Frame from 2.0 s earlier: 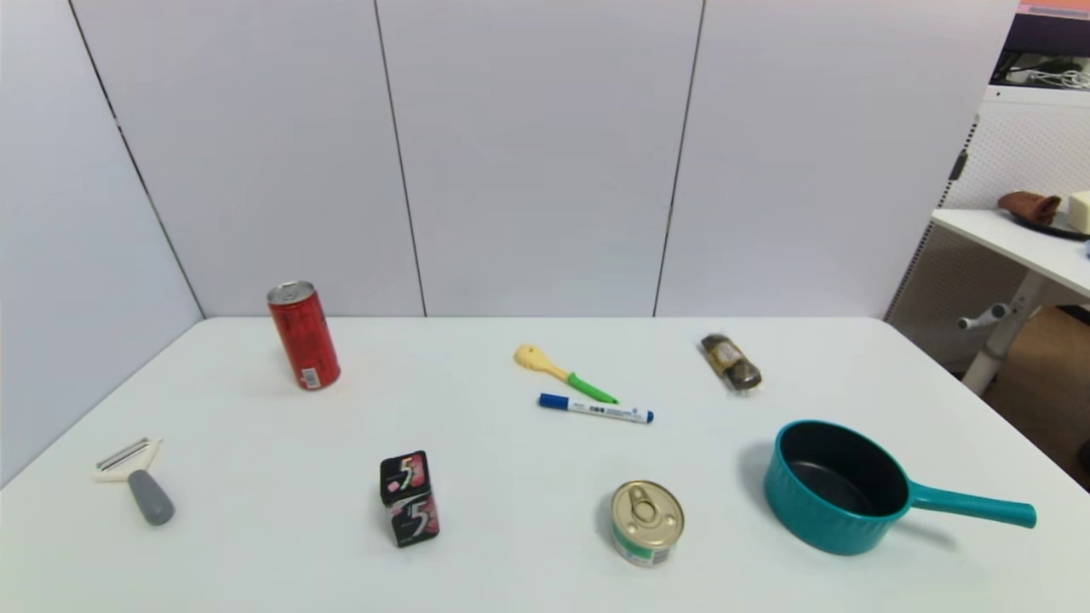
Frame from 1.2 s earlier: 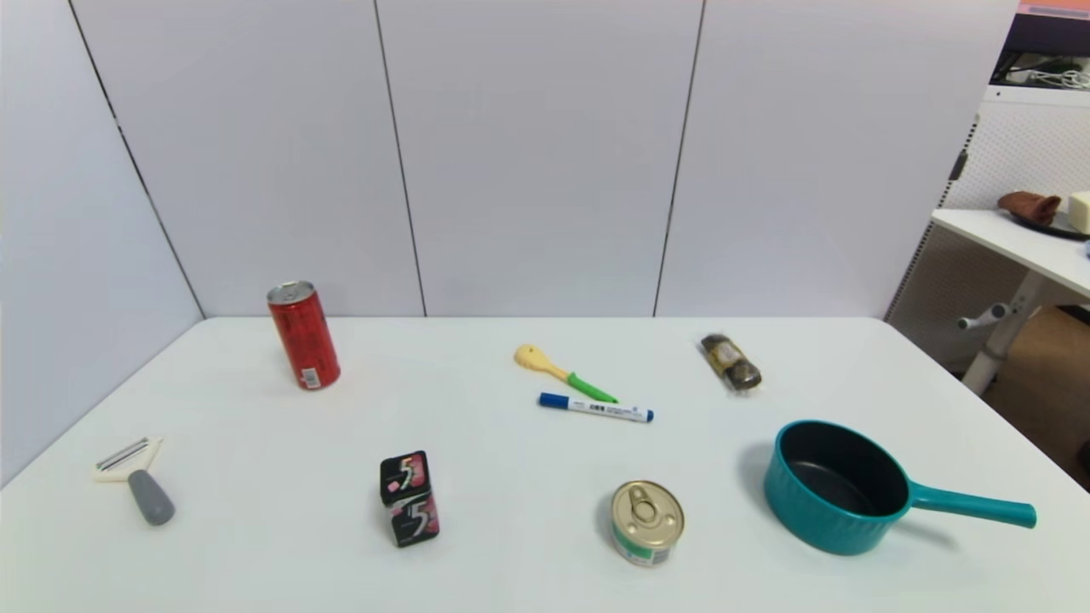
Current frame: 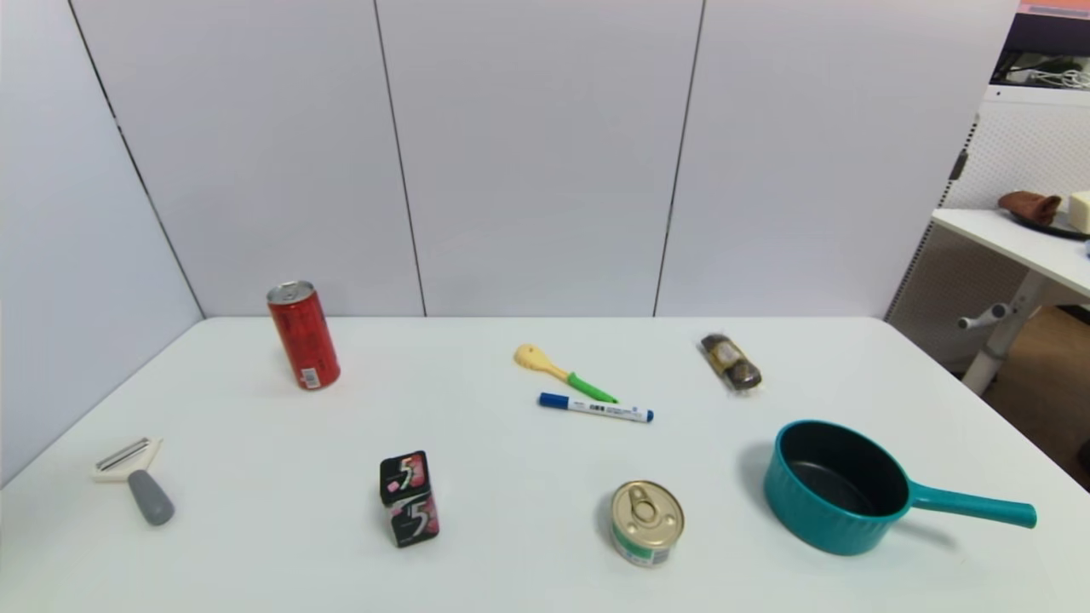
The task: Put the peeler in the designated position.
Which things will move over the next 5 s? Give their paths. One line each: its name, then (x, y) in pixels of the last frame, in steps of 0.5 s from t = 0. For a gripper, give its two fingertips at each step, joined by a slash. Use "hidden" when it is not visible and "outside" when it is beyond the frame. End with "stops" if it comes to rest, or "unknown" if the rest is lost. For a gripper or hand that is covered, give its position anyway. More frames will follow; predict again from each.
robot's left gripper: outside outside/(75, 182) outside/(77, 187) outside/(97, 237) (4, 448)/(128, 376) (29, 505)/(152, 429) (14, 551)/(141, 479) (25, 544)/(152, 477) (55, 532)/(177, 472) (74, 521)/(191, 463) (89, 512)/(199, 453)

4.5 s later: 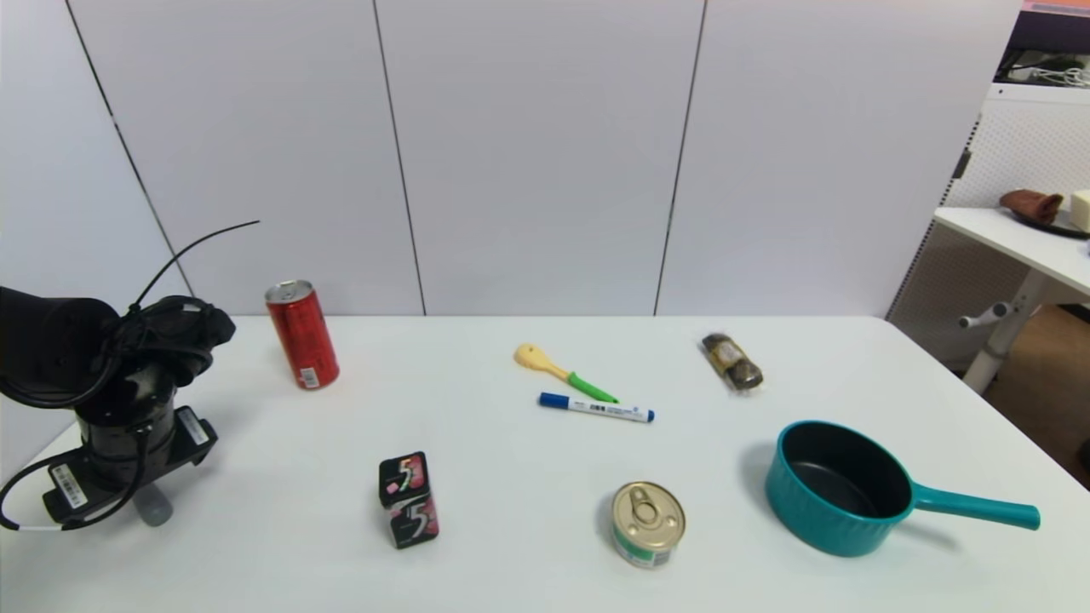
white peeler with gray handle: (140, 480) (140, 480) (140, 480) (140, 480) (140, 480) (141, 483) (136, 429) (164, 339) (215, 244) (249, 201) (263, 218)
robot's left gripper: (75, 521)/(191, 464) (89, 512)/(199, 452) (79, 533)/(191, 470) (76, 538)/(188, 474) (89, 535)/(182, 480) (126, 511)/(144, 500) (127, 474)/(145, 463) (86, 301)/(107, 298) (116, 159)/(129, 171) (239, 206)/(239, 219) (232, 207)/(233, 219)

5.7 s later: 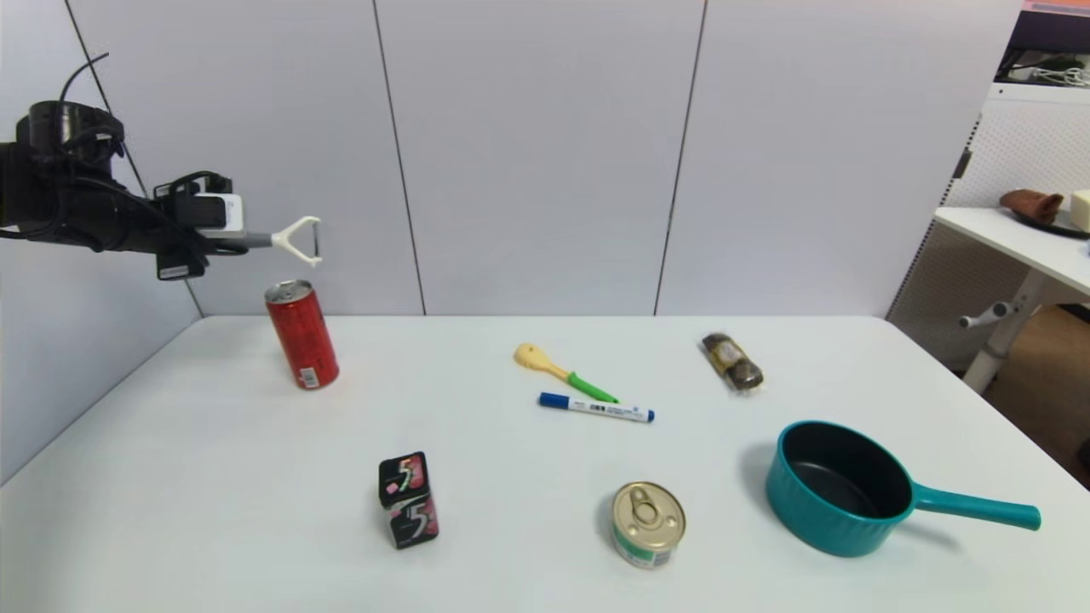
white peeler with gray handle: (278, 240) (283, 256) (301, 281) (318, 297) (321, 298) (318, 292) (316, 287) (320, 303) (324, 331) (319, 341) (317, 342)
robot's left gripper: (240, 234)/(241, 246) (252, 254)/(252, 265) (273, 275)/(273, 285) (300, 300)/(300, 310) (302, 307)/(302, 316) (293, 290)/(293, 300) (291, 283)/(292, 293) (294, 289)/(295, 298) (294, 277)/(295, 312) (257, 207)/(267, 265) (77, 89)/(158, 163)

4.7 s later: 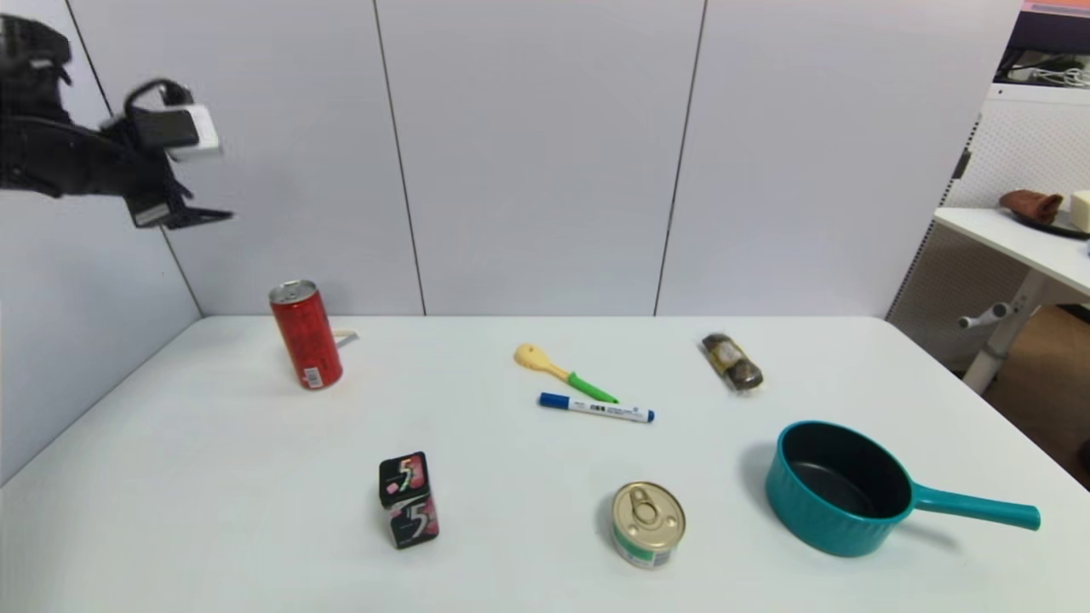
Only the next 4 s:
robot's left gripper: (204, 146)/(229, 215) (50, 149)/(149, 209) outside/(103, 427) outside/(112, 610) outside outside outside stops

